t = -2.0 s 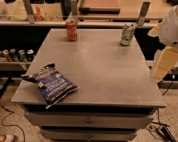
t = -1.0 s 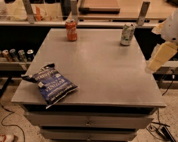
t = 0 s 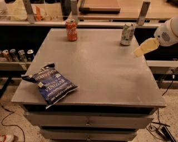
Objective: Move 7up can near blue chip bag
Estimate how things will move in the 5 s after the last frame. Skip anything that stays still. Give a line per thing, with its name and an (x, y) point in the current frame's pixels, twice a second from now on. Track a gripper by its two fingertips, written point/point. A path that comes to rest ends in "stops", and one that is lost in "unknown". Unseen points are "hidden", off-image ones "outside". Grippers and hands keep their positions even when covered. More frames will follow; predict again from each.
robot gripper with yellow fingers: (133, 55)/(156, 32) (131, 54)/(154, 32) (128, 53)/(152, 32) (125, 52)/(149, 31) (118, 49)/(142, 30) (114, 47)/(137, 30) (110, 44)/(133, 29) (111, 42)/(133, 29) (114, 40)/(132, 30) (119, 38)/(129, 31) (120, 37)/(130, 30)

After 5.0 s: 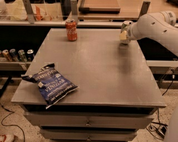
7up can: (127, 32) (128, 29) (124, 28) (118, 29) (116, 30) (113, 32) (106, 37) (93, 47) (81, 56) (73, 59) (69, 59)
robot gripper with yellow fingers: (120, 37)/(130, 30) (121, 34)/(130, 27) (118, 34)/(126, 26) (113, 36)/(120, 27) (111, 37)/(117, 28) (108, 40)/(114, 30) (102, 47)/(107, 35) (91, 59)/(93, 44) (80, 68)/(81, 52) (73, 71)/(75, 55) (70, 71)/(71, 55)

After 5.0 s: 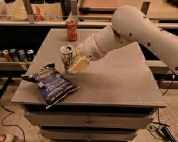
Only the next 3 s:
robot gripper with yellow fingers: (70, 71)/(71, 55) (69, 71)/(70, 55) (68, 71)/(70, 55) (68, 71)/(69, 56) (67, 71)/(69, 57) (67, 75)/(67, 55) (70, 78)/(67, 51)

